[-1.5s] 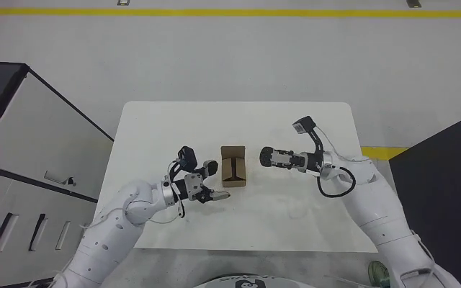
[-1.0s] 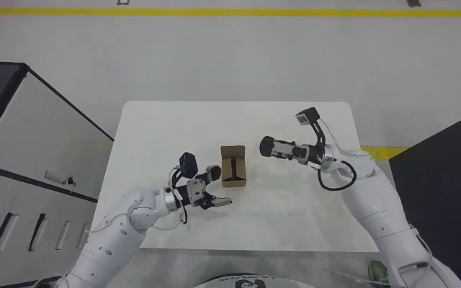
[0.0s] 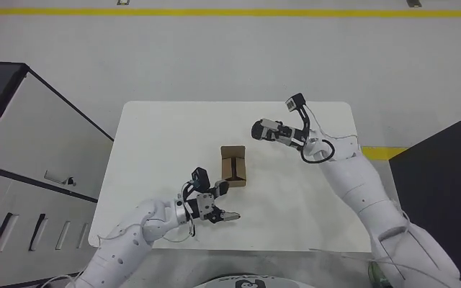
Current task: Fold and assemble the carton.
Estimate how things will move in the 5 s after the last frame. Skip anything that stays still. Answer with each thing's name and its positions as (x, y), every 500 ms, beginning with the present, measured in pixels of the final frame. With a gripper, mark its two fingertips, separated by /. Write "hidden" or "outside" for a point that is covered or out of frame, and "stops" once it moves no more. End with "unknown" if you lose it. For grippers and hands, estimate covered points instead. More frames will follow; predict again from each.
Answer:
robot's left gripper: (227, 183)/(239, 218) (230, 183)/(242, 216) (221, 173)/(237, 204) (215, 165)/(232, 193) (209, 162)/(228, 188) (208, 167)/(222, 186) (214, 171)/(214, 171) (214, 171)/(214, 171) (218, 168)/(218, 168) (219, 170)/(219, 170) (220, 172)/(221, 172)
robot's right gripper: (261, 122)/(252, 131) (244, 125)/(240, 136) (240, 131)/(237, 142) (241, 138)/(238, 149) (244, 142)/(240, 152) (249, 136)/(243, 145) (248, 136)/(242, 146) (242, 143)/(241, 152) (242, 147)/(241, 157) (246, 146)/(245, 154) (245, 145)/(250, 150)

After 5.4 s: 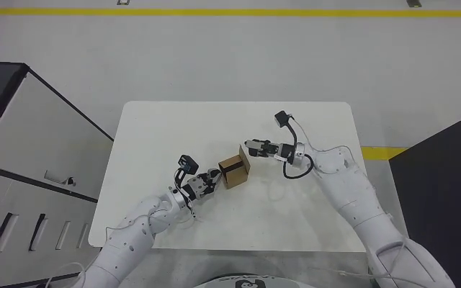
robot's right gripper: (245, 144)/(250, 148) (248, 144)/(255, 147) (251, 148)/(261, 150) (242, 155)/(251, 153) (238, 159)/(248, 154) (238, 160)/(244, 157) (239, 162)/(243, 160) (240, 161)/(240, 161) (239, 162)/(239, 162) (236, 165)/(237, 165) (235, 165)/(235, 164)

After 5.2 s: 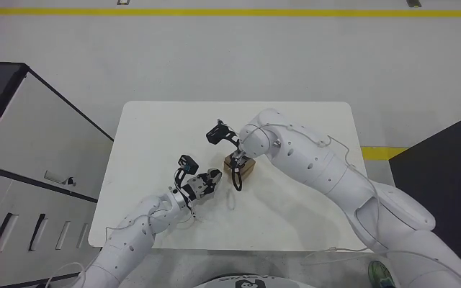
robot's right gripper: (235, 165)/(235, 164) (235, 165)/(236, 165) (232, 166)/(237, 162) (228, 158)/(229, 157) (228, 146)/(228, 146) (231, 158)/(231, 158) (231, 164)/(231, 164) stops

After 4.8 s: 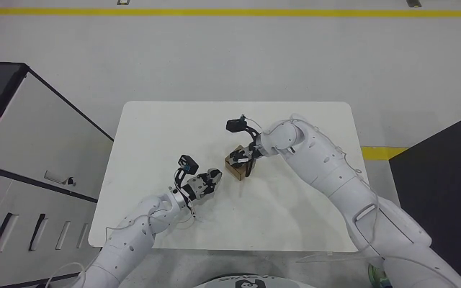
robot's left gripper: (222, 173)/(222, 173) (222, 173)/(222, 173) (222, 173)/(222, 173) (222, 173)/(222, 173) (222, 173)/(222, 173) (220, 171)/(224, 175) (211, 167)/(235, 193) (218, 165)/(244, 195) (219, 162)/(247, 190) (215, 158)/(244, 184) (214, 155)/(244, 179)
robot's right gripper: (231, 163)/(231, 163) (230, 159)/(230, 159) (230, 159)/(242, 155) (250, 164)/(254, 159) (298, 160)/(282, 161) (312, 159)/(291, 161) stops

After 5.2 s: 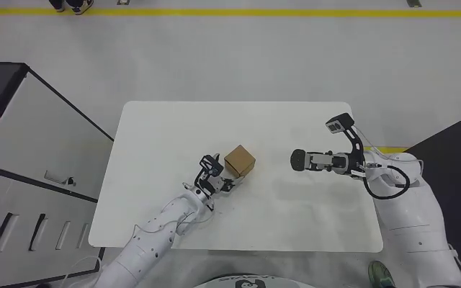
brown cardboard carton: (240, 162) (240, 162) (240, 162) (240, 162) (240, 162) (239, 162) (239, 161) (236, 162) (230, 163) (224, 159) (223, 158)
robot's left gripper: (216, 154)/(245, 179) (221, 154)/(249, 179) (223, 153)/(250, 178) (224, 153)/(251, 177) (226, 153)/(250, 175) (229, 152)/(248, 169) (228, 154)/(245, 176) (225, 149)/(243, 176) (217, 147)/(233, 185) (213, 140)/(228, 181) (212, 135)/(226, 183)

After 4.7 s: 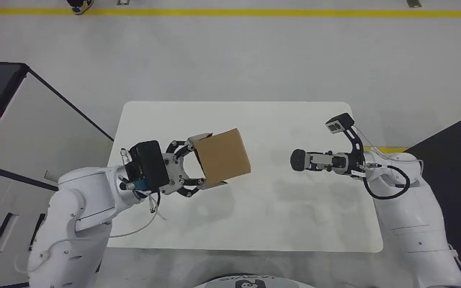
brown cardboard carton: (222, 156) (223, 159) (223, 159) (214, 149) (210, 143) (228, 148) (237, 146) (240, 132) (228, 143) (214, 144) (204, 142)
robot's left gripper: (211, 134)/(226, 180) (212, 135)/(226, 183) (212, 135)/(226, 183) (198, 115)/(215, 171) (197, 113)/(214, 171) (219, 117)/(232, 178) (226, 115)/(238, 174) (227, 108)/(243, 166) (221, 121)/(223, 174) (211, 123)/(203, 173) (206, 120)/(182, 169)

